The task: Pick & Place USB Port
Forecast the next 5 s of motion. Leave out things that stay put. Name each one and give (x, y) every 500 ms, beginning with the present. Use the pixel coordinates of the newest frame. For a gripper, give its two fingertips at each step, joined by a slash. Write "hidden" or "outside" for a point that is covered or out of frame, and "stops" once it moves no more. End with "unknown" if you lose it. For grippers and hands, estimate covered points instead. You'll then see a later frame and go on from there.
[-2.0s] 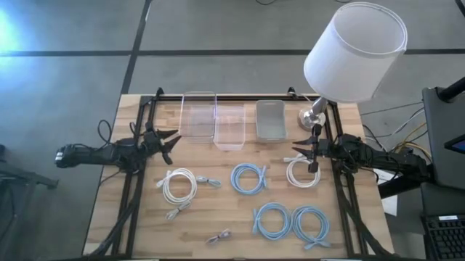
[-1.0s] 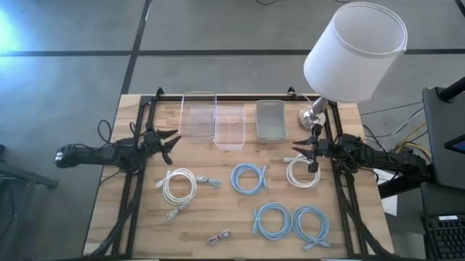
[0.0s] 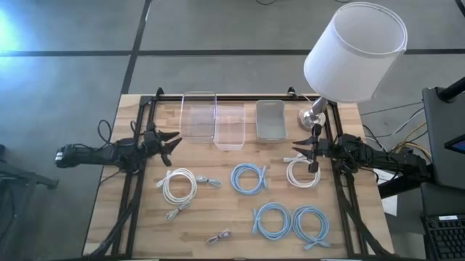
coiled blue cable: (248, 179) (248, 179) (248, 179) (248, 179) (248, 179) (248, 179) (252, 178) (252, 177) (243, 170) (235, 160) (235, 159)
robot's left gripper: (180, 135)/(183, 140) (184, 143)/(185, 149) (181, 135)/(182, 145) (190, 136)/(192, 147) (195, 138)/(197, 149) (195, 139)/(197, 149) (195, 139)/(197, 149) (196, 138)/(198, 148) (205, 139)/(208, 148) (218, 143)/(221, 150) (225, 145)/(229, 153)
robot's right gripper: (292, 148)/(292, 144) (299, 135)/(300, 132) (297, 135)/(297, 128) (266, 147)/(267, 140) (257, 164)/(258, 157) (255, 173)/(256, 166) (257, 171)/(257, 168) (256, 165)/(256, 164) (243, 154)/(243, 153) (237, 144)/(237, 143) (235, 145)/(235, 143)

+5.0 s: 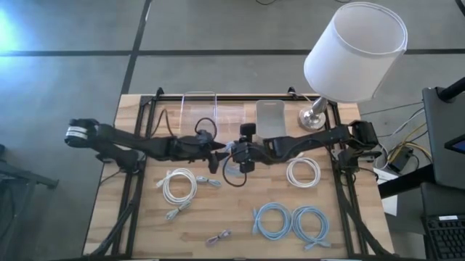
coiled blue cable: (235, 159) (233, 157) (231, 156) (229, 148) (208, 121) (199, 111) (198, 111) (198, 109) (194, 109) stops
robot's left gripper: (225, 145)/(229, 153) (224, 146)/(228, 152) (226, 148)/(226, 149) (223, 142)/(224, 143) (200, 117)/(201, 118) (192, 110)/(193, 111) (193, 112)/(194, 112) (192, 104)/(194, 105) (184, 107)/(185, 108) (187, 110)/(190, 111) (184, 103)/(190, 108)
robot's right gripper: (235, 145)/(235, 143) (234, 147)/(234, 145) (234, 147)/(234, 143) (242, 143)/(243, 137) (259, 136)/(261, 130) (258, 140)/(259, 134) stops

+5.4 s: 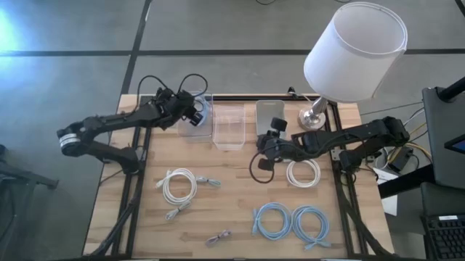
coiled blue cable: (272, 221) (272, 221) (272, 221) (272, 221) (272, 221) (272, 220) (269, 219) (257, 191) (244, 160) (235, 142) (232, 141)
robot's left gripper: (186, 98)/(193, 104) (200, 109)/(204, 115) (201, 110)/(206, 117) (202, 110)/(206, 116) (203, 109)/(207, 115) (203, 109)/(207, 115) (203, 109)/(208, 115) (211, 119)/(214, 125) (215, 138)/(217, 145) (218, 135)/(220, 142) (218, 135)/(220, 142)
robot's right gripper: (257, 142)/(258, 138) (263, 175)/(264, 170) (273, 209)/(274, 204) (272, 211)/(272, 206) (274, 209)/(274, 203) (273, 211)/(273, 205) (271, 209)/(271, 208) (263, 177)/(263, 176) (252, 134)/(253, 132) (240, 131)/(241, 129) (238, 130)/(239, 128)

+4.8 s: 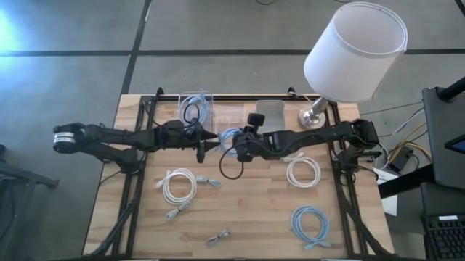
coiled blue cable: (235, 142) (230, 139) (226, 135) (224, 129) (221, 124) (210, 120) (198, 116) stops
robot's left gripper: (218, 135)/(220, 142) (218, 134)/(220, 141) (218, 135)/(219, 138) (218, 135)/(219, 137) (215, 124)/(216, 126) (188, 111)/(190, 113) (194, 116)/(196, 118) (194, 119)/(196, 121) (188, 114)/(192, 119) (180, 104)/(186, 110) (177, 101)/(184, 107)
robot's right gripper: (240, 131)/(240, 129) (235, 129)/(236, 127) (235, 133)/(236, 130) (236, 138)/(238, 131) (255, 135)/(258, 127) (262, 138)/(265, 130) (273, 139)/(277, 131) (280, 143)/(285, 136) (277, 155)/(280, 148) (280, 175)/(280, 167) (292, 199)/(290, 190)

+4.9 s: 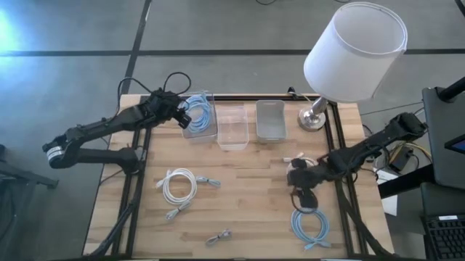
coiled blue cable: (310, 226) (310, 226) (310, 226) (310, 226) (301, 226) (281, 210) (268, 193) (257, 175) (247, 160) (244, 154) (239, 151)
robot's left gripper: (177, 101)/(184, 107) (177, 106)/(184, 110) (178, 107)/(185, 112) (178, 107)/(185, 112) (178, 107)/(185, 112) (198, 108)/(202, 113) (214, 128)/(216, 134) (229, 144)/(230, 150) (232, 146)/(232, 151) stops
robot's right gripper: (290, 196)/(289, 187) (309, 209)/(306, 201) (307, 212)/(304, 203) (303, 214)/(299, 206) (294, 211)/(293, 206) (281, 198)/(281, 197) (263, 159)/(263, 158) (249, 145)/(249, 144) (250, 145)/(251, 144) (247, 139)/(247, 137) (243, 135)/(243, 133)

